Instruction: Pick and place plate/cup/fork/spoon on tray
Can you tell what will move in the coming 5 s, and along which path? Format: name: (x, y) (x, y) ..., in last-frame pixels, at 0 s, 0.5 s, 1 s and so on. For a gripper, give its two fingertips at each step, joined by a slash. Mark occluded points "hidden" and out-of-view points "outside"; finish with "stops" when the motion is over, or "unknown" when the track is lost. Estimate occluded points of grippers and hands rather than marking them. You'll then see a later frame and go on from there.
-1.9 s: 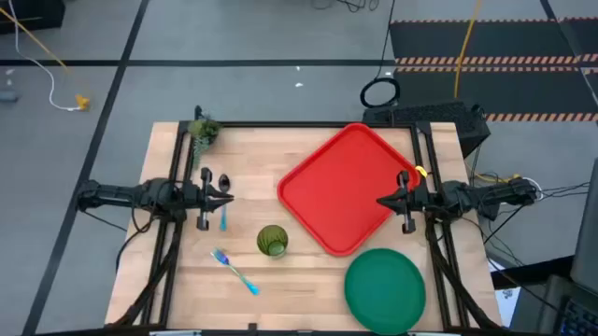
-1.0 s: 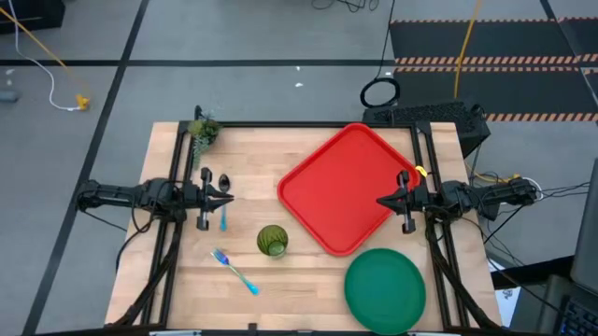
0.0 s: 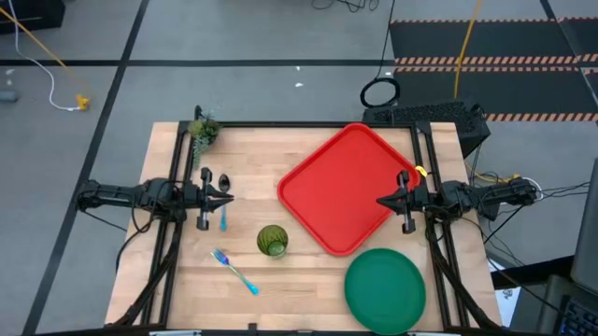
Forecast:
robot's left gripper: (234, 198)/(234, 200) (234, 198)/(234, 200) (234, 197)/(234, 200) (233, 196)/(233, 198) (216, 186)/(216, 187) (230, 175)/(230, 175) (267, 189)/(267, 190) (288, 214)/(288, 215) (292, 225)/(292, 226) stops
robot's right gripper: (376, 203)/(376, 203) (376, 202)/(376, 202) (376, 202)/(376, 202) (376, 202)/(376, 202) (376, 202)/(376, 202) (377, 201)/(377, 201) (378, 201)/(378, 201) (382, 208)/(382, 208) (377, 221)/(377, 221) (382, 250)/(382, 250) (390, 277)/(390, 277)

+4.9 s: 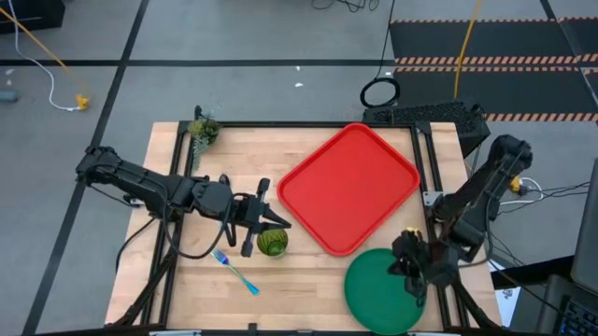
green textured cup: (272, 241) (272, 241) (272, 241) (272, 241) (272, 241) (272, 241) (272, 241) (272, 241) (277, 240) (283, 240) (300, 216)
robot's left gripper: (292, 225)/(291, 226) (293, 219)/(293, 220) (293, 219)/(292, 220) (291, 220)/(291, 221) (291, 220)/(291, 221) (288, 236)/(288, 237) (278, 249)/(274, 263) (270, 245)/(265, 259) (269, 252)/(268, 254) (276, 255)/(276, 256) (290, 230)/(290, 231)
robot's right gripper: (389, 273)/(389, 273) (399, 288)/(400, 288) (408, 266)/(409, 258) (400, 259)/(403, 247) (400, 261)/(403, 249) (399, 262)/(403, 251) (398, 265)/(401, 254) (397, 267)/(401, 256) (397, 268)/(400, 257) (396, 272)/(400, 261) (391, 265)/(395, 253)

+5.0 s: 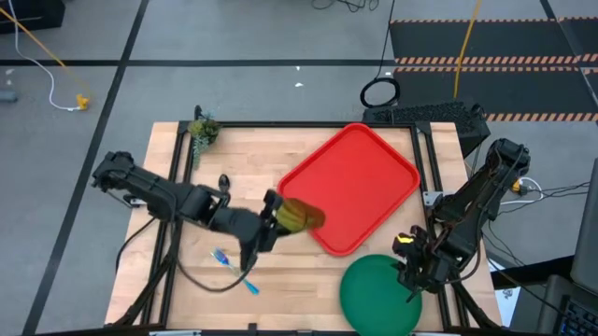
green textured cup: (300, 216) (301, 184) (297, 182) (294, 180) stops
robot's left gripper: (290, 230)/(290, 231) (294, 197)/(294, 198) (290, 192)/(289, 193) (292, 192)/(291, 193) (288, 188)/(288, 188) (291, 188)/(290, 189) (291, 187)/(290, 191) (295, 181)/(293, 189) (290, 177)/(289, 187) (280, 223)/(277, 234) (280, 247)/(277, 258)
robot's right gripper: (391, 265)/(395, 253) (383, 261)/(386, 249) (382, 261)/(385, 250) (381, 263)/(384, 251) (381, 263)/(384, 251) (380, 266)/(382, 254) (380, 266)/(382, 254) (380, 266)/(382, 254) (386, 272)/(388, 260) (393, 265)/(396, 252) (392, 265)/(396, 250)

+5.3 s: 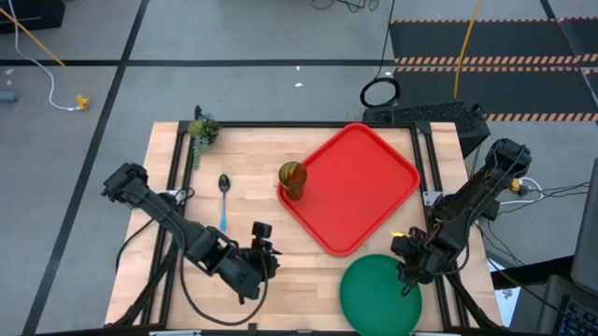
green round plate: (380, 297) (382, 295) (381, 305) (375, 285) (367, 258) (360, 231) (356, 215) (353, 202) (349, 188) (346, 186) (344, 188)
robot's left gripper: (282, 253)/(280, 263) (282, 264)/(281, 274) (283, 259)/(282, 269) (281, 261)/(280, 271) (278, 258)/(277, 268) (273, 251)/(272, 261) (270, 246)/(270, 256) (271, 248)/(270, 258) (273, 252)/(272, 262) stops
robot's right gripper: (396, 268)/(399, 257) (399, 266)/(400, 264) (397, 274)/(397, 274) (397, 268)/(397, 268) (389, 243)/(389, 242) (386, 203)/(386, 203) (386, 168)/(386, 168) (381, 155)/(381, 155) (372, 157)/(372, 157) (366, 159)/(366, 159) (363, 163)/(363, 163)

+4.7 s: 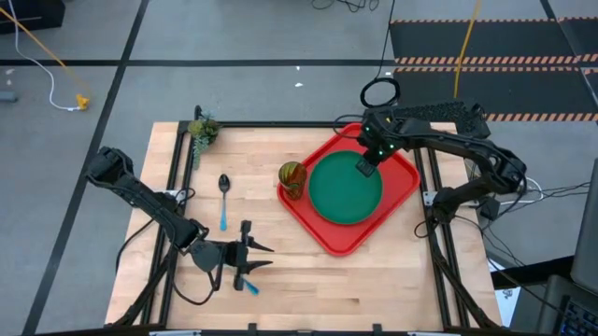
robot's left gripper: (274, 252)/(272, 263) (274, 252)/(272, 263) (274, 252)/(272, 263) (274, 251)/(273, 262) (274, 251)/(273, 262) (273, 252)/(272, 262) (256, 267)/(252, 277) (241, 277)/(237, 286) (233, 267)/(230, 276) (231, 261)/(227, 269) (234, 262)/(231, 268)
robot's right gripper: (365, 160)/(365, 160) (362, 164)/(363, 164) (361, 164)/(361, 164) (360, 167)/(361, 167) (358, 167)/(361, 164) (356, 166)/(359, 163) (353, 203)/(354, 199) (348, 227)/(347, 222) (348, 233)/(347, 228) stops

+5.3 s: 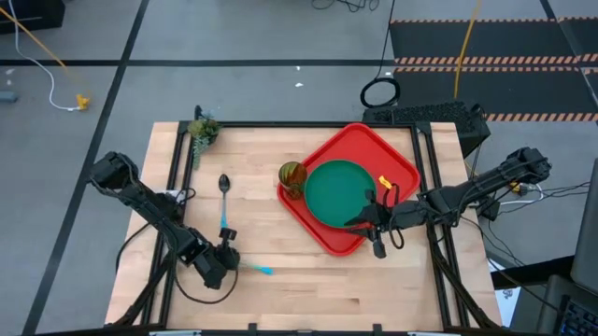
iridescent blue fork: (243, 264) (253, 257) (253, 256) (254, 256) (254, 256) (255, 256) (255, 256) (255, 255) (260, 253) (266, 250) (273, 246)
robot's left gripper: (238, 260)/(237, 262) (247, 255)/(246, 256) (246, 254)/(246, 255) (246, 254)/(246, 255) (246, 254)/(246, 255) (248, 254)/(248, 255) (249, 253)/(248, 254) (249, 253)/(249, 254) (252, 250)/(251, 252) (253, 251)/(252, 252) (261, 251)/(260, 261)
robot's right gripper: (345, 229)/(345, 223) (322, 221)/(323, 216) (287, 237)/(288, 231) (269, 248)/(270, 242) (263, 252)/(265, 242) (259, 257)/(260, 245) (259, 256)/(261, 244) (261, 257)/(262, 245) (258, 254)/(259, 243) (259, 251)/(259, 250) (260, 249)/(260, 249)

